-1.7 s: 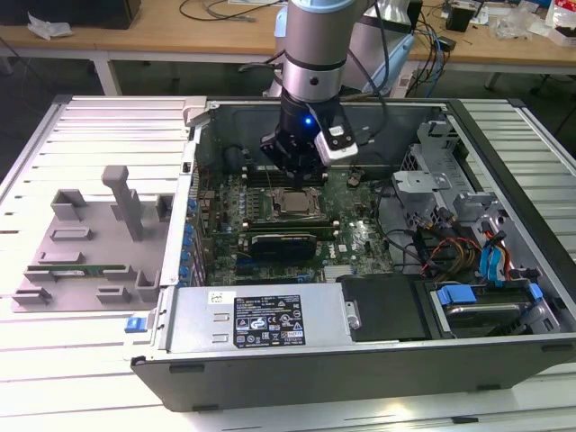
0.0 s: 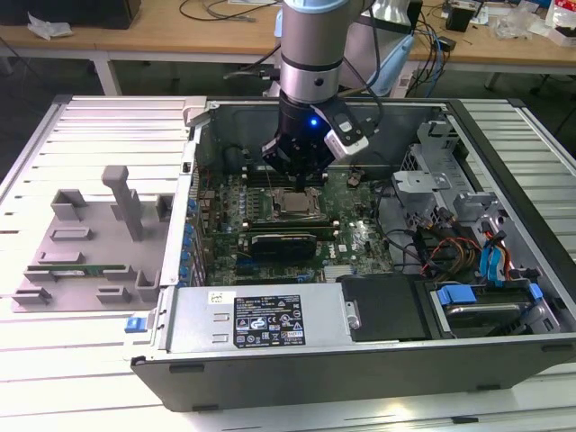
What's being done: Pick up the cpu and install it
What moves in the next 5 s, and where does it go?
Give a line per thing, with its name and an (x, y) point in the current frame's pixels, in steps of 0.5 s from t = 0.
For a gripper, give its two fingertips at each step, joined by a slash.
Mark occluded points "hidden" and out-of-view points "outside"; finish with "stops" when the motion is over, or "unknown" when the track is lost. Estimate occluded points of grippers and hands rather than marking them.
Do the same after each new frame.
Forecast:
gripper: (299, 191)/(299, 191) (296, 195)/(296, 195) (287, 199)/(287, 199) (281, 199)/(281, 200) (279, 202)/(279, 202) stops

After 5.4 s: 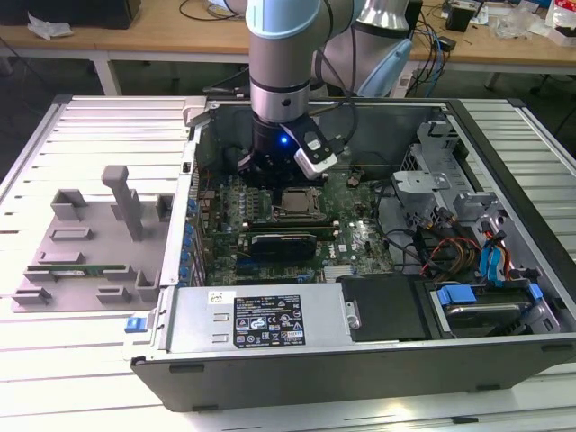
gripper: (277, 204)/(277, 204) (278, 199)/(277, 199) (278, 196)/(277, 196) (278, 193)/(278, 193) (280, 193)/(279, 193) (282, 194)/(282, 195) (286, 196)/(285, 196) (295, 196)/(295, 196) (299, 196)/(298, 196) stops

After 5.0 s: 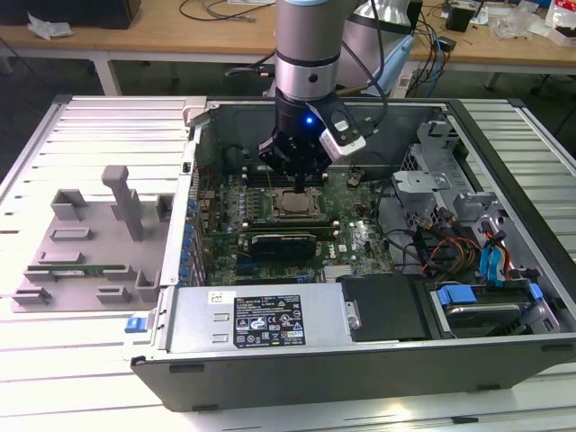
gripper: (299, 191)/(299, 191) (299, 191)/(299, 191) (299, 191)/(299, 191) (299, 189)/(299, 189) (296, 189)/(296, 189) (292, 189)/(292, 189) (293, 187)/(292, 188) (293, 184)/(292, 184) stops

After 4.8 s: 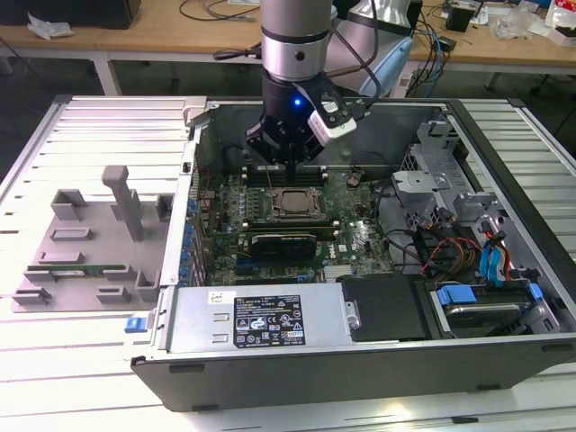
gripper: (290, 181)/(290, 181) (288, 180)/(288, 180) (278, 181)/(278, 181) (273, 181)/(272, 181) (272, 178)/(272, 178) (269, 174)/(268, 174) (261, 166)/(261, 166) (258, 166)/(258, 166) (257, 166)/(256, 166) stops

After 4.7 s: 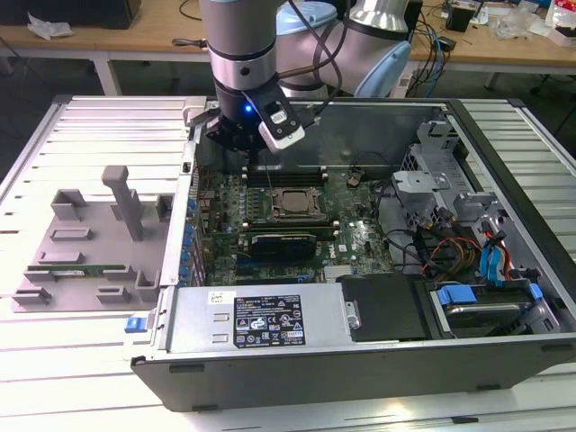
thin metal CPU socket lever: (269, 178) (269, 178) (269, 178) (269, 178) (269, 178) (270, 178) (280, 179) (290, 180) stops
gripper: (255, 163)/(255, 163) (255, 162)/(255, 162) (255, 163)/(255, 163) (256, 164)/(255, 164) (257, 165)/(256, 165) (261, 165)/(260, 165) (271, 165)/(271, 165) (282, 166)/(282, 166) (294, 167)/(294, 167) stops

